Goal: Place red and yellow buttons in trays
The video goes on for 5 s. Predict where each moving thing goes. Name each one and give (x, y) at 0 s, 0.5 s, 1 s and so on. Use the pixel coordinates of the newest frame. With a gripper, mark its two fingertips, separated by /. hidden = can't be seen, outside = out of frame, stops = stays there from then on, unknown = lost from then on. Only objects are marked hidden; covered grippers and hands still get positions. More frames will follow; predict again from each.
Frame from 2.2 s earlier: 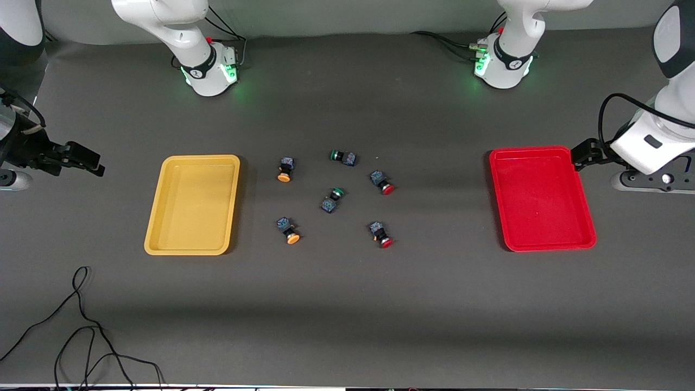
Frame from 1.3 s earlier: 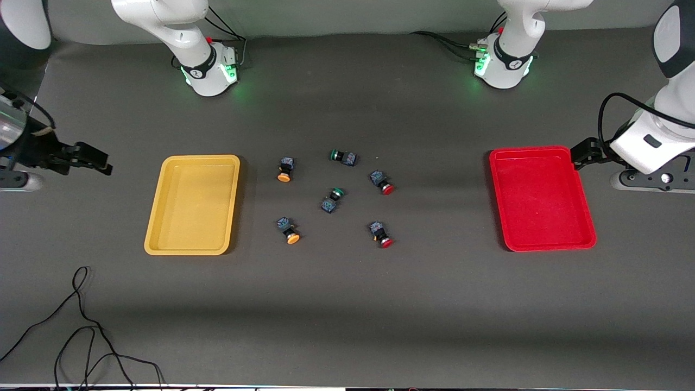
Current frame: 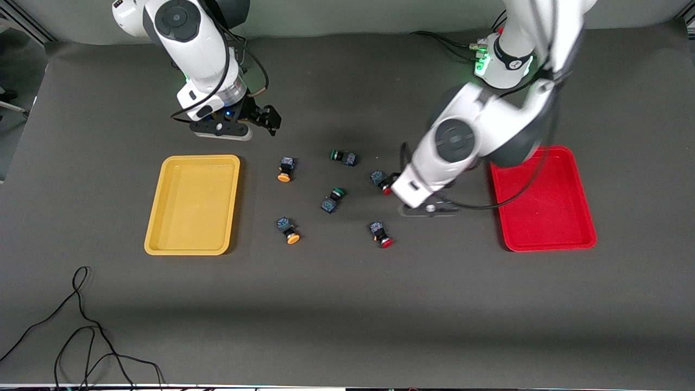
yellow push button: (286, 169) (286, 169) (286, 169) (286, 169) (279, 168) (264, 163) (249, 159) (166, 186) (146, 201) (158, 207) (174, 212)
red push button: (381, 182) hidden hidden hidden hidden hidden (520, 167) stops
robot's left gripper: (397, 188)/(431, 188) (375, 190)/(404, 183) (374, 191)/(398, 182) (378, 190)/(391, 184) (396, 187)/(406, 183) (487, 182)/(499, 179) (516, 176)/(527, 174) (519, 172)/(529, 170) (510, 179)/(540, 176) (461, 204)/(495, 199) (386, 234)/(414, 222)
robot's right gripper: (239, 130)/(273, 133) (251, 138)/(282, 140) (269, 161)/(296, 163) (272, 168)/(297, 171) (279, 171)/(291, 172) (278, 167)/(291, 168) (242, 153)/(258, 155) (159, 186)/(175, 186) (134, 202)/(149, 202) (163, 203)/(176, 203) (159, 214)/(181, 213)

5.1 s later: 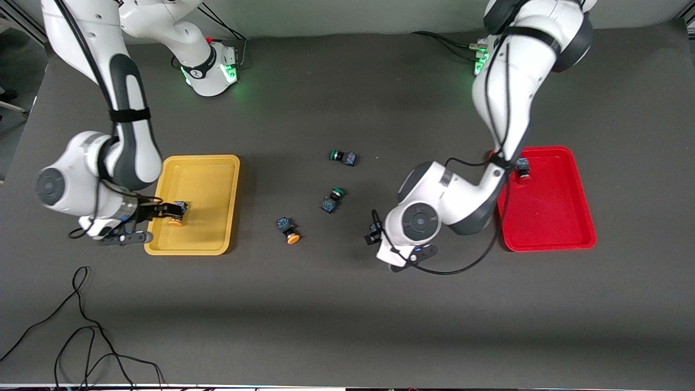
yellow push button: (288, 230) (288, 230) (288, 230) (288, 230) (289, 230) (290, 230) (244, 224) (206, 217) (199, 212) stops
red push button: (378, 234) (386, 233) (394, 233) (430, 227) (505, 214) (554, 206) (550, 208) stops
robot's left gripper: (374, 237)/(401, 224) (368, 239)/(392, 228) (374, 235)/(385, 230) (449, 218)/(464, 215) (545, 203)/(560, 203) (549, 204)/(562, 206) (543, 206)/(559, 208) (560, 201)/(595, 205) (583, 172)/(629, 176) (596, 176)/(646, 178) (597, 162)/(646, 163)
robot's right gripper: (152, 218)/(179, 216) (170, 226)/(203, 221) (245, 224)/(276, 214) (268, 234)/(297, 224) (273, 235)/(299, 227) (281, 233)/(294, 229) (251, 222)/(266, 221) (184, 218)/(198, 219) (194, 209)/(206, 210) (180, 214)/(207, 215) (142, 211)/(174, 213)

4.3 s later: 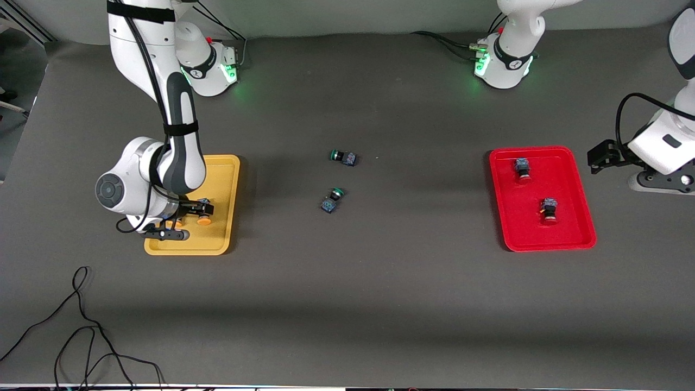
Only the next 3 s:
robot's left gripper: (595, 170)/(645, 173) (594, 172)/(643, 173) (597, 156)/(646, 156) stops
robot's right gripper: (190, 211)/(210, 212) (153, 215)/(182, 217) (139, 204)/(173, 206) (112, 195)/(149, 198) (80, 182)/(116, 184) (74, 172)/(109, 174) (65, 170)/(102, 173)

